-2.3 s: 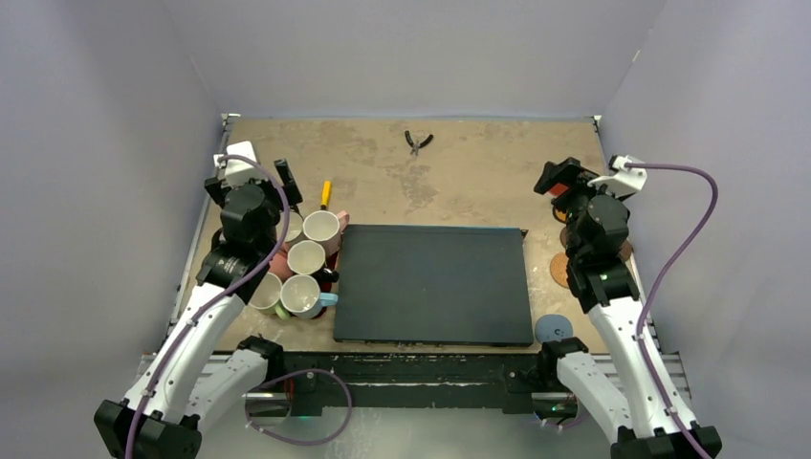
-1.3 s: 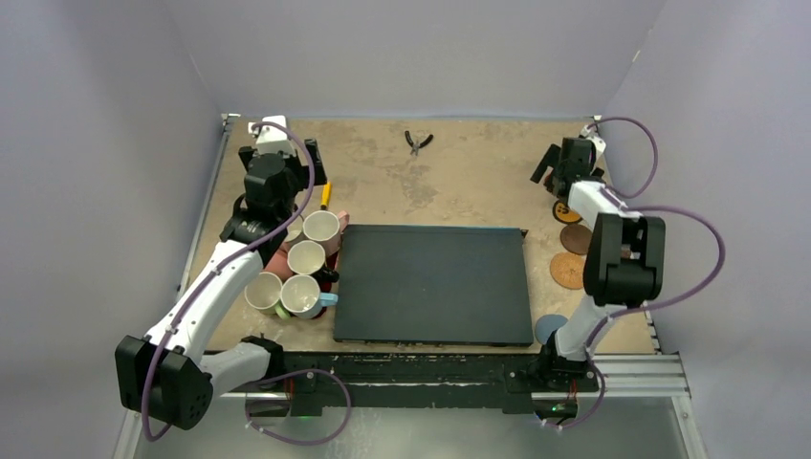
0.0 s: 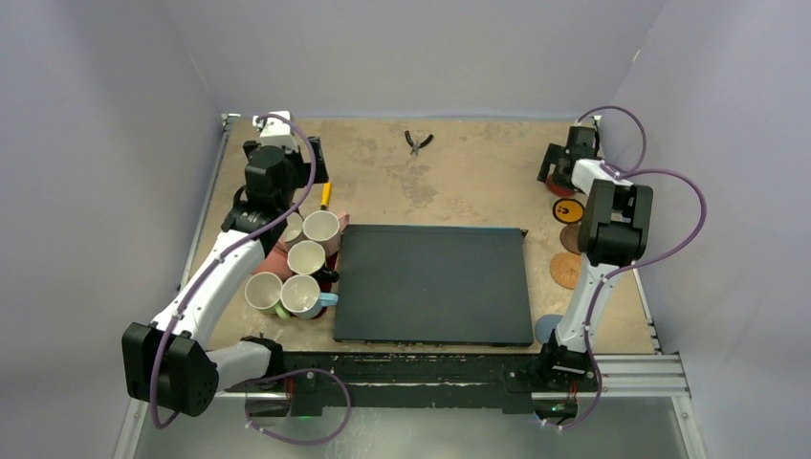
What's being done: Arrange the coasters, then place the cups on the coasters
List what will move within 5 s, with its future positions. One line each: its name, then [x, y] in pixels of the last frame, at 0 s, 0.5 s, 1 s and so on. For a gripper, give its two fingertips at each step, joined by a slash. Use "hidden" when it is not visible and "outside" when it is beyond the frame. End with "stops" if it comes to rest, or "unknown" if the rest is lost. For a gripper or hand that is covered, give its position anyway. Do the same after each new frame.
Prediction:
red coaster: [561, 185] [561, 185] [568, 185] [560, 182] [551, 179] [547, 176] stops
robot's left gripper: [281, 157]/[321, 155] [283, 160]/[323, 158] [287, 162]/[326, 160] [289, 161]/[327, 160] [291, 163]/[329, 162] [293, 167]/[331, 166] [296, 167]/[333, 166] stops
robot's right gripper: [546, 178]/[576, 187] [546, 177]/[576, 186] [555, 179]/[584, 190] [546, 179]/[574, 188] [514, 182]/[543, 187] [530, 170]/[561, 178] [532, 167]/[561, 175] [532, 166]/[561, 173] [522, 166]/[552, 170] [517, 170]/[547, 174] [532, 138]/[562, 146]

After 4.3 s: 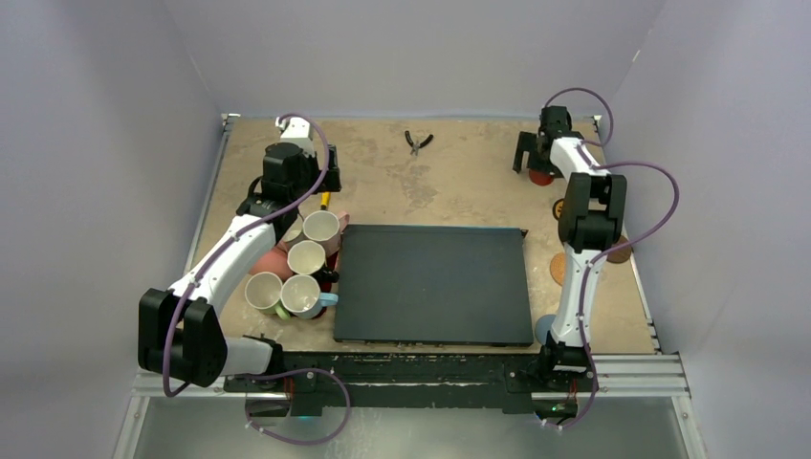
red coaster: [541, 174] [541, 174] [541, 174] [541, 174] [534, 174] [521, 174] [509, 184] [504, 190] stops
robot's right gripper: [518, 169]/[548, 173] [524, 153]/[555, 159] [529, 156]/[558, 164] [528, 160]/[556, 168] [522, 166]/[551, 173] [508, 168]/[535, 173] [493, 180]/[520, 184] [490, 187]/[517, 191] [486, 189]/[517, 193] [491, 181]/[522, 186] [522, 176]/[555, 185]

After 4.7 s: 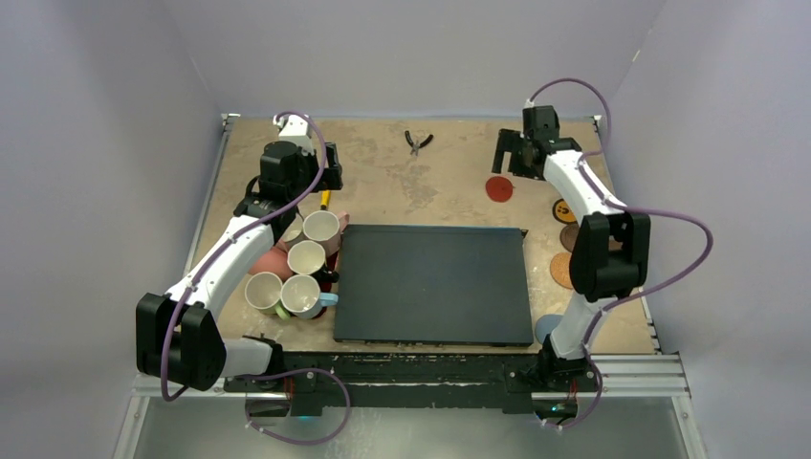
red coaster: [499, 189] [499, 189] [499, 189] [499, 189] [499, 189] [499, 189] [499, 189] [499, 189] [499, 189] [492, 187] [483, 186]
yellow coaster with black rim: [568, 210] [568, 210] [568, 210] [568, 210] [568, 210] [566, 210] [553, 205] [543, 199] [532, 194] [523, 191] [514, 188]
robot's right gripper: [499, 169]/[532, 174] [541, 184]/[572, 196] [551, 195]/[580, 209] [558, 202]/[586, 217] [556, 201]/[585, 216] [554, 201]/[583, 215] [537, 196]/[566, 208] [522, 186]/[550, 197] [515, 185]/[543, 195] [508, 185]/[536, 194] [497, 181]/[525, 190]

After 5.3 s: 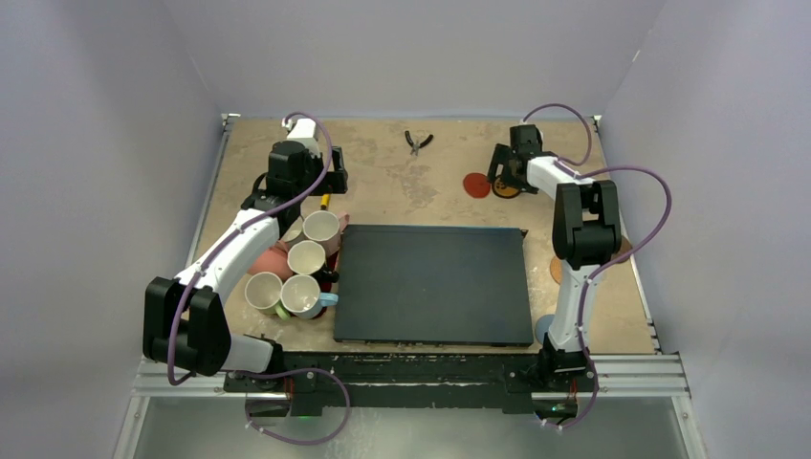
red coaster: [476, 185] [456, 184] [456, 184] [456, 183] [455, 183] [452, 180] stops
yellow coaster with black rim: [507, 185] [485, 180] [485, 180] hidden hidden hidden hidden [485, 180] stops
robot's right gripper: [491, 180]/[519, 188] [469, 178]/[498, 184] [469, 184]/[499, 189] [450, 198]/[479, 199] [439, 191]/[468, 192] [434, 186]/[463, 186] [431, 186]/[461, 186] [478, 165]/[513, 172] [546, 203]/[574, 222] [546, 209]/[570, 227] [549, 215]/[568, 231]

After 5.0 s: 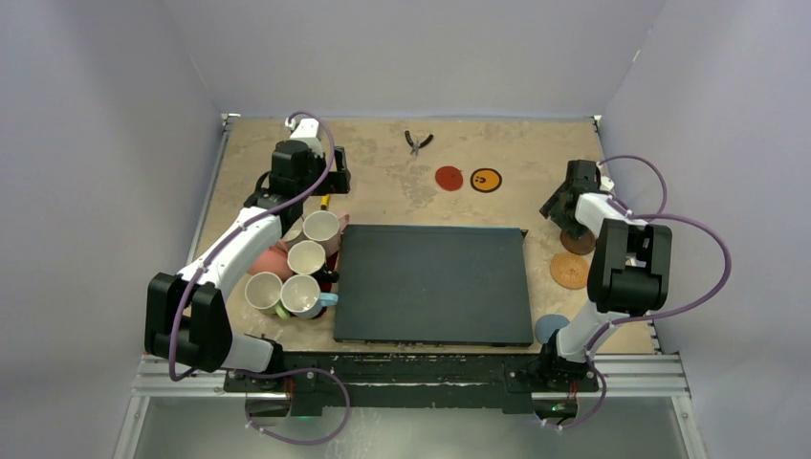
dark brown coaster: [577, 238] [574, 238] [553, 216] [530, 192] [524, 184] stops
robot's right gripper: [549, 216]/[568, 231] [547, 214]/[563, 226] [530, 193]/[543, 201] [511, 172]/[521, 180] [506, 164]/[516, 172] [505, 162]/[514, 170] [500, 161]/[513, 170] [502, 168]/[520, 177] [544, 197]/[571, 218] [550, 235]/[572, 261] [550, 235]/[571, 261]

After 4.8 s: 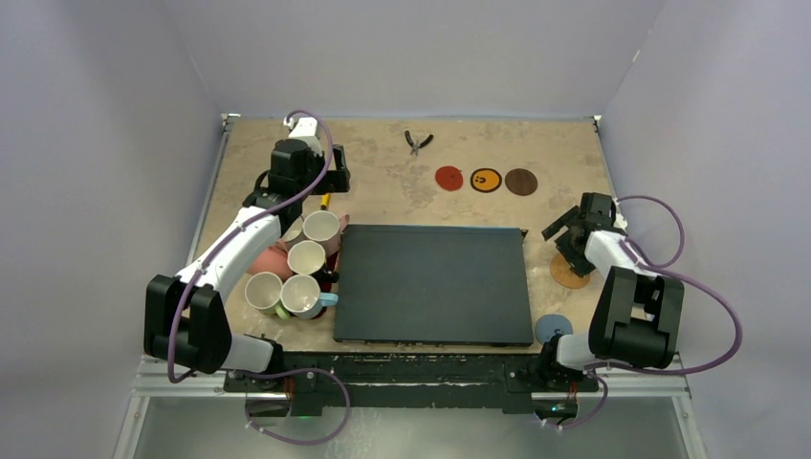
orange cork coaster: [570, 270] [575, 248] [579, 217] [578, 208] [578, 204] [578, 204] [572, 200] [565, 195] [564, 194] [564, 192] [569, 185]
robot's right gripper: [549, 238]/[571, 264] [553, 225]/[574, 251] [559, 187]/[579, 210] [560, 181]/[584, 201] [575, 198]/[597, 216] [578, 198]/[597, 214] [578, 197]/[594, 211] [575, 174]/[587, 188] [571, 188]/[593, 208] [558, 198]/[583, 212] [559, 187]/[581, 199]

